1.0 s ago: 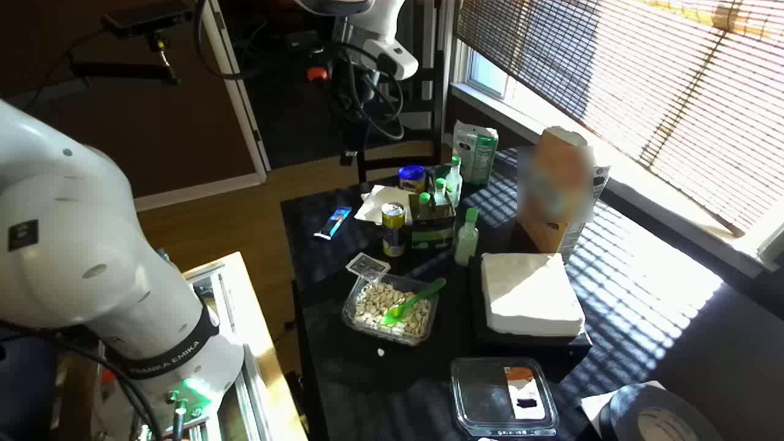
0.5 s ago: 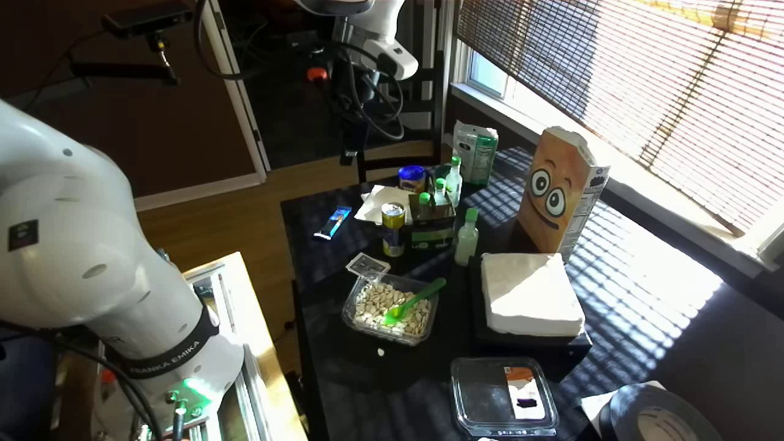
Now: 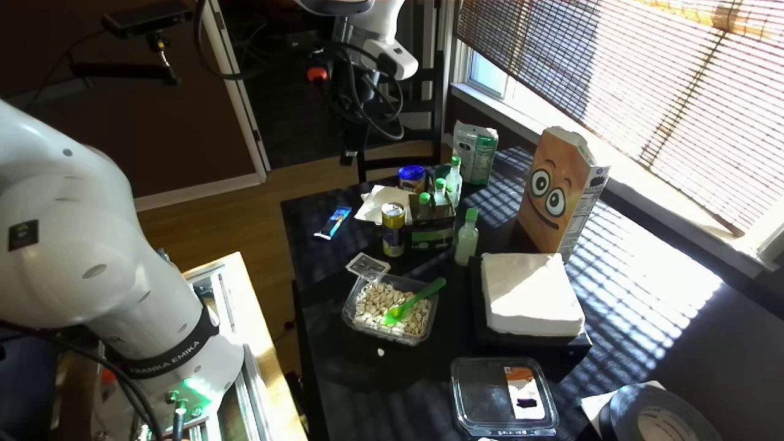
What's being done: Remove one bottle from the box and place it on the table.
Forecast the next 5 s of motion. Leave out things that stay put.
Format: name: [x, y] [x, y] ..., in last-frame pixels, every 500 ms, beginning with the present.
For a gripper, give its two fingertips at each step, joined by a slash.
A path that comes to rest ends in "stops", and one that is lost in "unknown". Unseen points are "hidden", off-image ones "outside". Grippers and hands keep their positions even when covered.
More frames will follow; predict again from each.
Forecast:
small clear bottle with green cap: [423, 221] [423, 221] [423, 221] [423, 221] [423, 221] [423, 221] [423, 221] [423, 221] [423, 220] [422, 214] [421, 197]
gripper: [347, 165]/[335, 140] [388, 156]/[375, 135] [408, 170]/[398, 151] [416, 175]/[407, 155] [418, 193]/[409, 171] [415, 208]/[409, 187] [421, 210]/[415, 188] [425, 209]/[420, 193] [425, 206]/[423, 200] [420, 201]/[418, 194] [423, 178]/[420, 172]

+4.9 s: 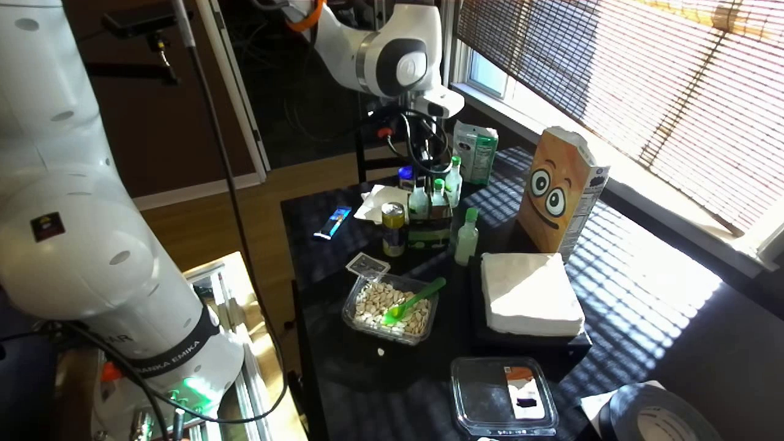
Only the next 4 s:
small clear bottle with green cap: [419, 202] [427, 184] [425, 197] [422, 213] [423, 229] [424, 247] [422, 254] stops
gripper: [421, 185]/[418, 179] [429, 160]/[427, 154] [435, 161]/[433, 154] [423, 185]/[423, 177] [424, 211]/[425, 202] [426, 231]/[427, 222] [424, 239]/[425, 231] stops

